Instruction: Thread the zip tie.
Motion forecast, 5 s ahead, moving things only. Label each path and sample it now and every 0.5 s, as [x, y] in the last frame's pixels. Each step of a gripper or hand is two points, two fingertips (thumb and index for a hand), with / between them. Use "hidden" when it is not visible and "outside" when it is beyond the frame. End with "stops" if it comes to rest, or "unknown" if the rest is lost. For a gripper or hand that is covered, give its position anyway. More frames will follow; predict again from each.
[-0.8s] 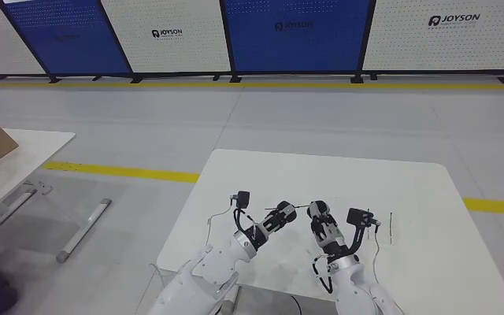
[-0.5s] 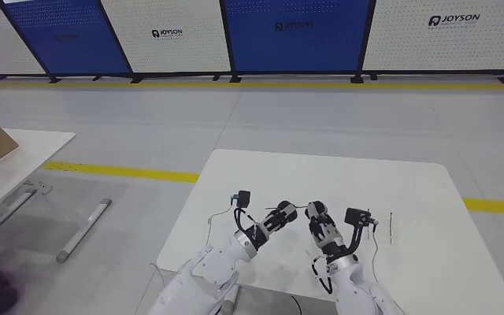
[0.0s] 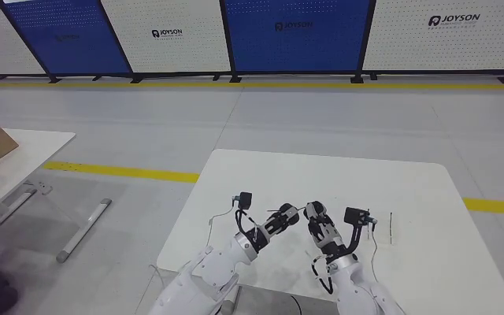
hand on the left: [296, 209]/[291, 209] [292, 209]/[288, 209] [294, 204]/[283, 209] [291, 205]/[286, 207] [291, 207]/[287, 208] [293, 204]/[286, 208] [291, 206]/[287, 207] [290, 205]/[286, 206] [286, 200]/[283, 202] [289, 201]/[285, 203] [291, 202]/[288, 204]
hand on the right: [309, 206]/[313, 207] [309, 206]/[313, 207] [313, 204]/[316, 206] [312, 204]/[316, 206] [312, 205]/[316, 207] [313, 205]/[316, 208] [313, 206]/[317, 208] [306, 205]/[317, 207] [307, 211]/[342, 216] [305, 212]/[333, 214] [303, 213]/[325, 213]
robot's left gripper: [298, 206]/[298, 206] [294, 206]/[295, 206] [284, 211]/[295, 202] [290, 205]/[295, 201] [293, 204]/[294, 204] [290, 207]/[297, 202] [293, 204]/[293, 204] [292, 202]/[292, 202] [287, 197]/[288, 197] [292, 200]/[292, 200] [294, 200]/[294, 200]
robot's right gripper: [307, 203]/[307, 203] [308, 204]/[308, 204] [312, 202]/[312, 202] [310, 202]/[311, 203] [310, 203]/[311, 203] [312, 203]/[312, 203] [311, 204]/[311, 204] [305, 204]/[313, 205] [306, 212]/[337, 216] [304, 216]/[342, 212] [298, 218]/[332, 215]

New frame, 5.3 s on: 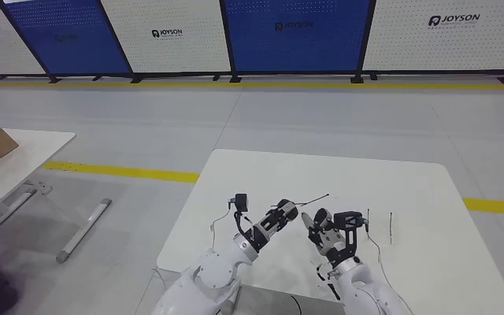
black zip tie: [301, 203] [303, 209] [304, 213] [303, 214] [302, 214] [302, 215] [300, 216] [291, 213] [281, 207] [271, 202] [271, 202]
hand on the left: [293, 203]/[289, 205] [296, 209]/[292, 209] [298, 213]/[294, 213] [300, 214]/[295, 214] [301, 213]/[297, 214] [304, 214]/[299, 214] [305, 214]/[300, 214] [296, 210]/[291, 211] [284, 206]/[280, 207] [272, 201]/[269, 203] [272, 201]/[269, 203]
hand on the right: [302, 213]/[320, 212] [304, 213]/[315, 213] [304, 214]/[313, 214] [306, 216]/[311, 215] [306, 216]/[310, 215] [306, 222]/[310, 218] [306, 225]/[310, 219] [341, 222]/[342, 223] [386, 217]/[382, 227] [431, 213]/[422, 231] [431, 213]/[422, 231]
robot's left gripper: [295, 201]/[295, 201] [298, 206]/[298, 206] [299, 211]/[299, 210] [302, 212]/[302, 212] [302, 210]/[302, 210] [305, 210]/[305, 210] [306, 211]/[307, 211] [301, 208]/[301, 208] [280, 198]/[280, 197] [273, 197]/[273, 197] [273, 197]/[273, 197]
robot's right gripper: [299, 215]/[319, 213] [300, 214]/[313, 212] [301, 215]/[309, 213] [305, 214]/[306, 214] [305, 215]/[305, 215] [303, 217]/[303, 217] [302, 218]/[302, 218] [301, 218]/[302, 218] [353, 208]/[371, 214] [430, 213]/[429, 228] [430, 213]/[429, 227]

